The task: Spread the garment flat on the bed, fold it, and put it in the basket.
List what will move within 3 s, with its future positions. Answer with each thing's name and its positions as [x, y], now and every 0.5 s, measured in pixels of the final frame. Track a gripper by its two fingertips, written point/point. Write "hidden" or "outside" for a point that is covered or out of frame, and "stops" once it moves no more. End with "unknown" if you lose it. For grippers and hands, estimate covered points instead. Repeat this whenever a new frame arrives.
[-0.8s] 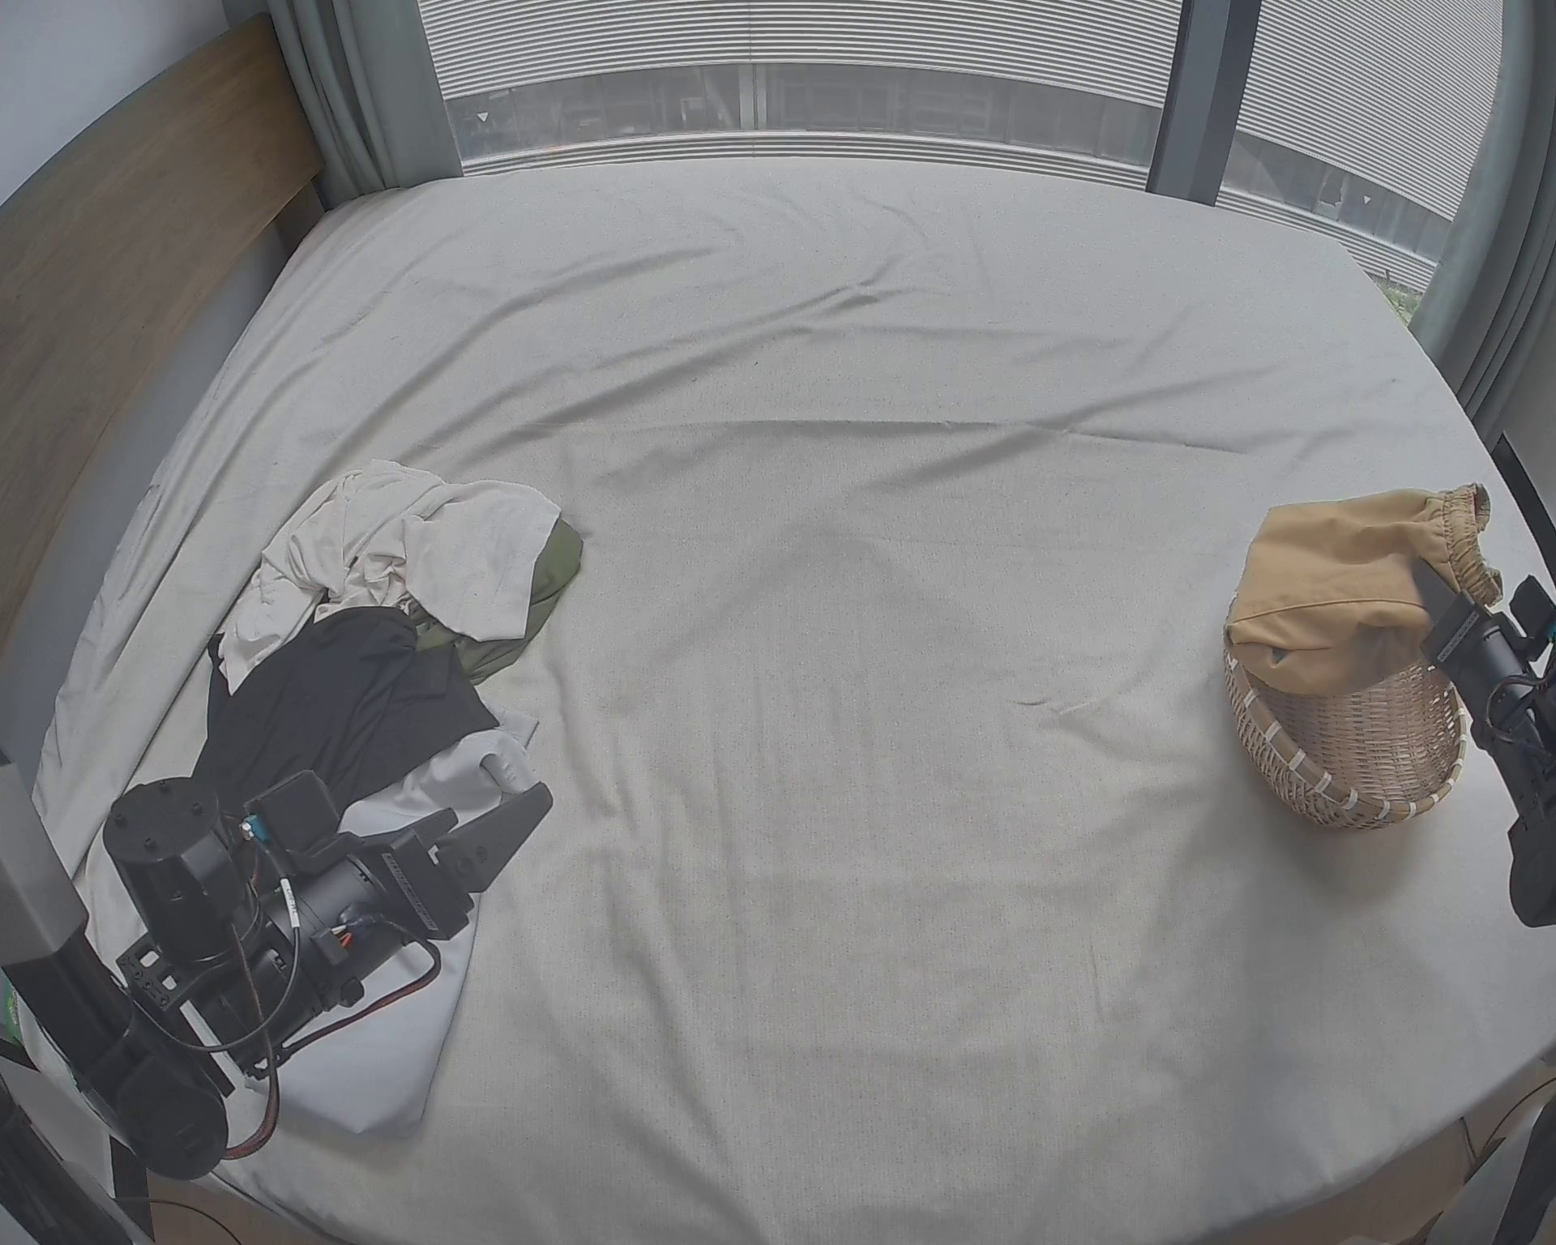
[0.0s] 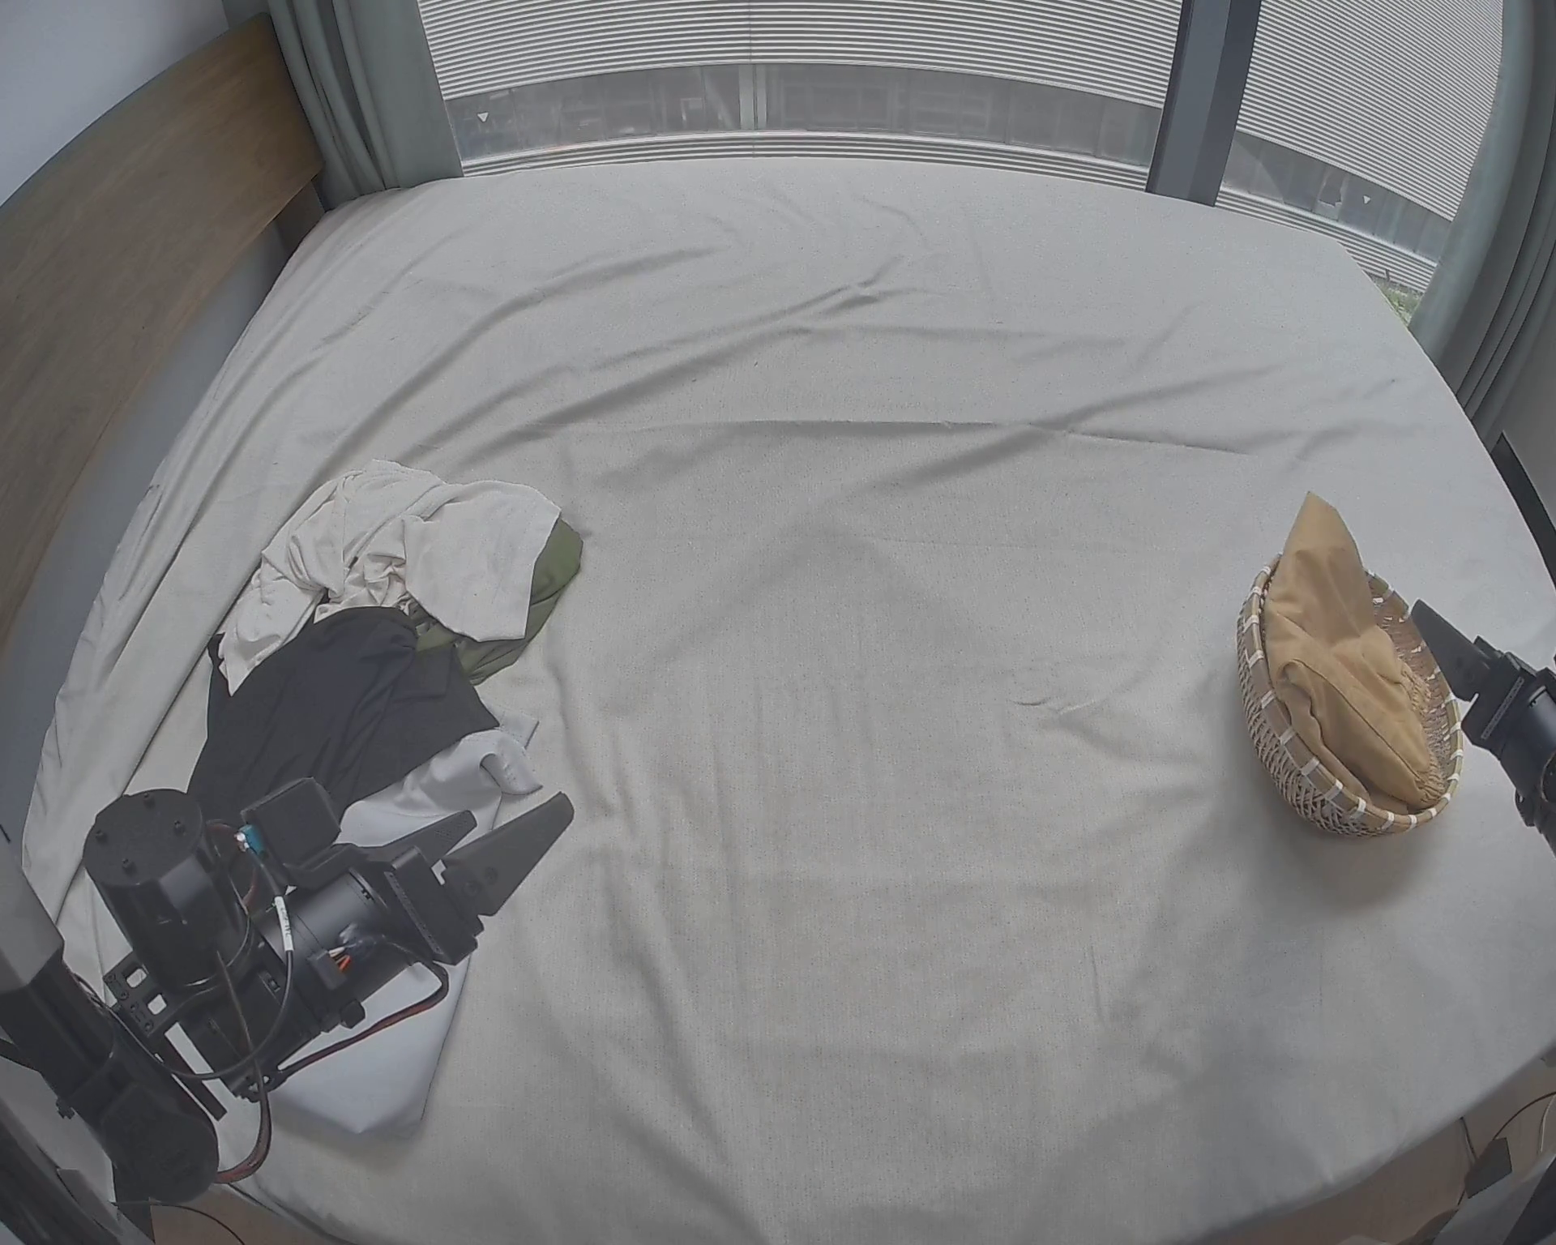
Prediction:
robot's left gripper: [471, 814]/[564, 806] [383, 775]/[451, 797] [236, 876]/[292, 945] [137, 1012]/[209, 1086] [80, 1035]/[180, 1105] stops
robot's right gripper: [1422, 604]/[1480, 638] [1418, 694]/[1459, 678] [1482, 945]/[1521, 865] [1479, 1026]/[1550, 961] [1468, 1042]/[1553, 966] [1483, 1023]/outside [1466, 1040]/[1547, 982]

